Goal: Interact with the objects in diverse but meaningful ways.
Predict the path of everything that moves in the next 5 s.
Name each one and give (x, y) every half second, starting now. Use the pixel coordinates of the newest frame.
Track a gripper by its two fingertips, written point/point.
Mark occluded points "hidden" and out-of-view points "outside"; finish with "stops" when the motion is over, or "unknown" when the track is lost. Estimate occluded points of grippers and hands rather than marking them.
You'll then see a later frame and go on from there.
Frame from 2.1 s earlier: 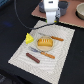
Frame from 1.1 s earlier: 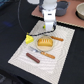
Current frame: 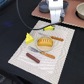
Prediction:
toy bread loaf: (45, 42) (45, 42) (45, 42) (45, 42) (45, 42) (45, 42) hidden hidden (49, 38) (50, 34) (45, 30)
gripper: (54, 24)/(53, 16) (53, 26)/(53, 18) (51, 32)/(52, 24) (48, 37)/(50, 28) (46, 42)/(48, 33) (45, 46)/(47, 37) (44, 47)/(46, 39) (45, 45)/(46, 40) (47, 43)/(49, 37) (51, 35)/(52, 29) (47, 31)/(46, 26)

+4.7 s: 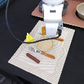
toy bread loaf: (50, 31) (42, 30) (32, 36) (24, 43) (19, 47) (15, 52) (14, 53) stops
gripper: (51, 32)/(50, 27) (43, 32)/(42, 26) (33, 37)/(34, 31) (23, 44)/(25, 38) (13, 52)/(17, 45) (12, 56)/(17, 47) (13, 53)/(19, 43) (17, 48)/(24, 38) (18, 45)/(28, 38) (23, 41)/(32, 34) (27, 39)/(35, 32)

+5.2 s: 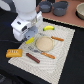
yellow cheese wedge: (29, 39) (29, 39) (29, 39) (29, 39) (29, 39) (29, 39) (29, 40) (29, 39) (28, 34) (25, 27) (23, 21)
gripper: (27, 39)/(35, 32) (25, 39)/(35, 34) (25, 38)/(35, 34) (24, 38)/(34, 34) (23, 40)/(33, 36) (23, 40)/(33, 36) (25, 40)/(32, 37) (26, 39)/(32, 37) (28, 34)/(33, 31) (25, 21)/(31, 19) (19, 20)/(24, 18)

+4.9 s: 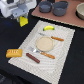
yellow cheese wedge: (23, 21) (23, 23) (25, 24) (25, 28) (25, 29) (25, 31) (25, 32) (25, 32) (25, 32) (25, 32) hidden
gripper: (19, 20)/(25, 17) (20, 21)/(25, 19) (21, 23)/(26, 21) (22, 27)/(26, 24) (21, 28)/(26, 25) (21, 29)/(26, 27) (18, 32)/(27, 27) (18, 26)/(29, 21) (21, 26)/(32, 20) (24, 31)/(35, 25) (24, 37)/(36, 30)

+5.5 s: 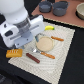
brown toy sausage: (33, 58) (33, 58) (33, 58) (33, 58) (33, 58) (33, 59) (33, 59) (36, 51) (40, 36) (42, 23) (43, 13)
gripper: (24, 46)/(36, 40) (23, 55)/(36, 49) (26, 58)/(37, 51) (25, 60)/(36, 54) (25, 61)/(36, 54) (29, 60)/(33, 58) (31, 60)/(33, 58) (35, 52)/(37, 51) (38, 36)/(40, 34) (40, 22)/(42, 21) (42, 13)/(43, 12)

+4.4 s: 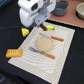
brown toy sausage: (41, 26) (43, 15) (43, 7) (44, 1) hidden hidden hidden (46, 0) (46, 2) (45, 6) (45, 7)
gripper: (40, 24)/(41, 23) (41, 14)/(43, 13) (42, 5)/(43, 4) outside outside outside outside outside (44, 1)/outside (45, 2)/outside outside

